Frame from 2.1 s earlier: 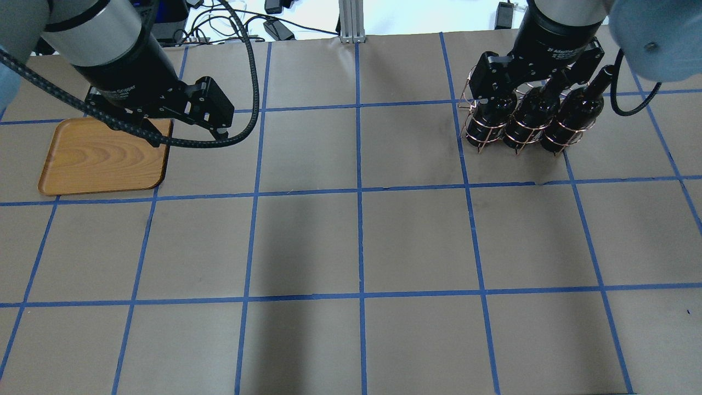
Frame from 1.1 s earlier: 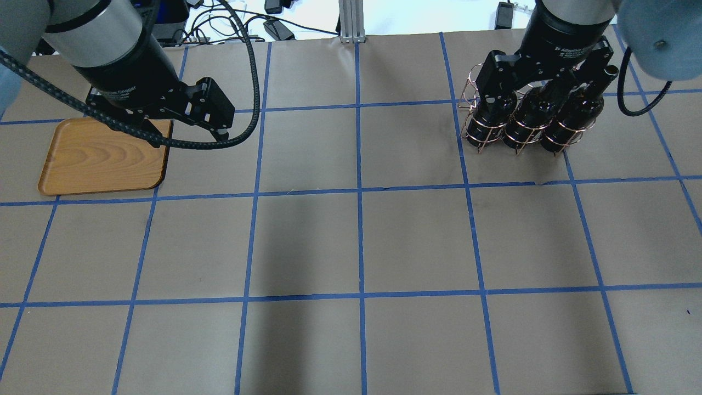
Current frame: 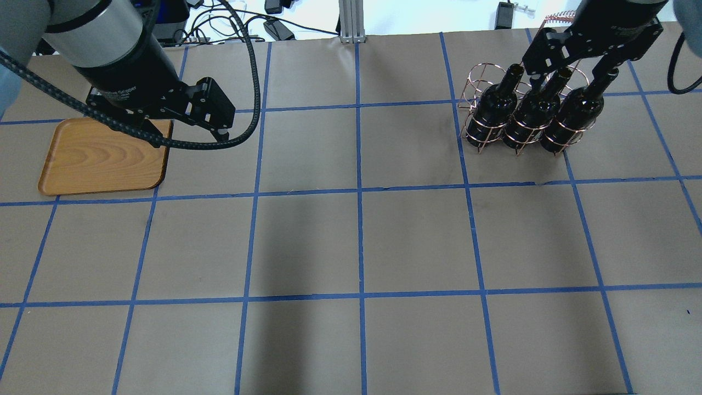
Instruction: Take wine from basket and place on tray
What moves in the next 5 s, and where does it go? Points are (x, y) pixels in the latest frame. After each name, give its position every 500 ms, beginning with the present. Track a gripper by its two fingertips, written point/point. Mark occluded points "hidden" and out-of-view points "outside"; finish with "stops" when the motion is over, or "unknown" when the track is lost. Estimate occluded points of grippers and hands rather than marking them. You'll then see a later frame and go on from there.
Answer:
dark wine bottle: (534, 111) (534, 111) (534, 111) (534, 111) (534, 111) (533, 111) (535, 109) (546, 99) (556, 95) (543, 106) (465, 121)
robot's left gripper: (162, 143)/(223, 141) (162, 143)/(223, 141) (162, 143)/(224, 141) (162, 143)/(223, 141) (162, 143)/(223, 141) (161, 142)/(222, 141) (161, 142)/(222, 141) (160, 142)/(222, 140) (160, 142)/(222, 140) (151, 142)/(214, 140) (129, 138)/(192, 137)
robot's right gripper: (542, 79)/(599, 72) (540, 71)/(588, 64) (544, 76)/(582, 70) (546, 82)/(574, 77) (542, 84)/(568, 80) (542, 83)/(558, 81) (545, 80)/(561, 78) (558, 64)/(576, 61) (583, 61)/(604, 58) (564, 68)/(586, 66) (458, 84)/(480, 85)

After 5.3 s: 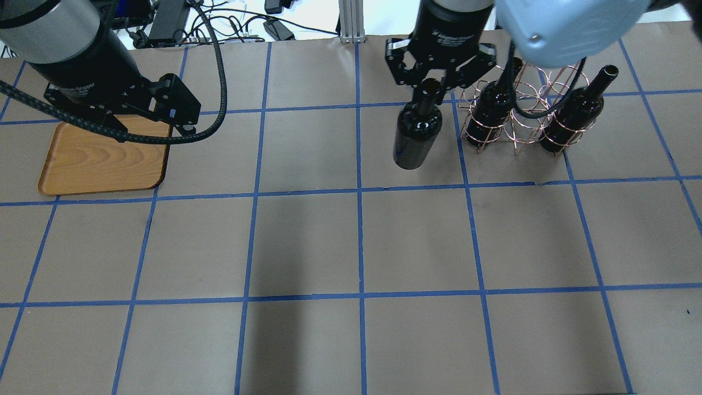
dark wine bottle: (418, 129) (355, 175) (337, 199) (338, 214) stops
robot's left gripper: (126, 137)/(189, 136) (118, 135)/(182, 134) (116, 135)/(180, 133) (115, 134)/(179, 134) (115, 134)/(179, 134) (124, 138)/(186, 137) (188, 141)/(249, 136) (268, 162)/(325, 157) (293, 175)/(347, 171) (303, 188)/(353, 184) (307, 191)/(353, 188)
robot's right gripper: (395, 105)/(416, 107) (339, 148)/(357, 150) (321, 176)/(339, 178) (321, 193)/(339, 195) (307, 177)/(348, 183) (349, 115)/(403, 125) (451, 76)/(507, 80) (485, 77)/(542, 76) (490, 84)/(547, 82) (493, 87)/(550, 84) (492, 96)/(550, 93)

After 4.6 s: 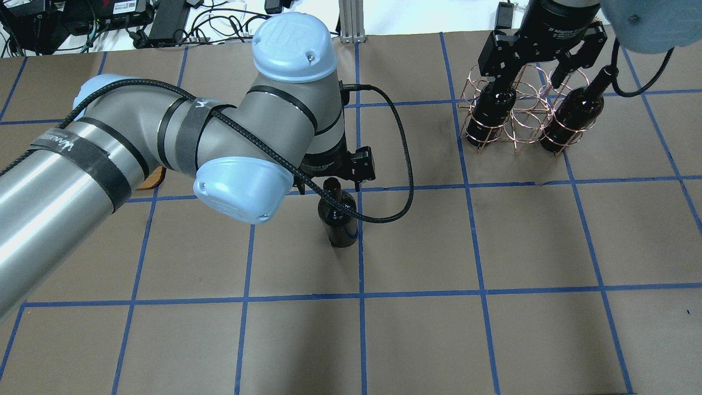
dark wine bottle: (338, 215) (338, 213) (338, 211) (312, 183) (225, 139) (136, 132) (81, 129) (65, 134) (61, 141) stops
robot's left gripper: (304, 188)/(354, 184) (309, 192)/(352, 188) (327, 194)/(345, 192) (304, 165)/(323, 165) (199, 109)/(217, 109) (89, 100)/(106, 99) (31, 97)/(47, 97) (13, 104)/(27, 105) (15, 113)/(28, 114) (4, 111)/(30, 113) outside/(17, 100)
robot's right gripper: (493, 88)/(550, 85) (493, 98)/(550, 95) stops

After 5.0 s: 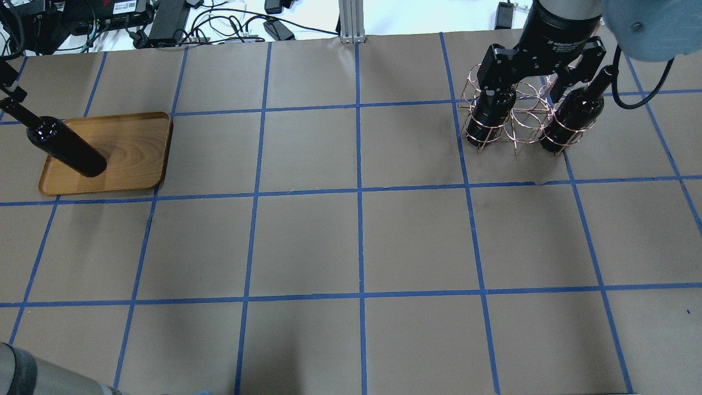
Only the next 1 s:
robot's left gripper: outside/(19, 99) (57, 81)/(101, 85) (146, 79)/(204, 80)

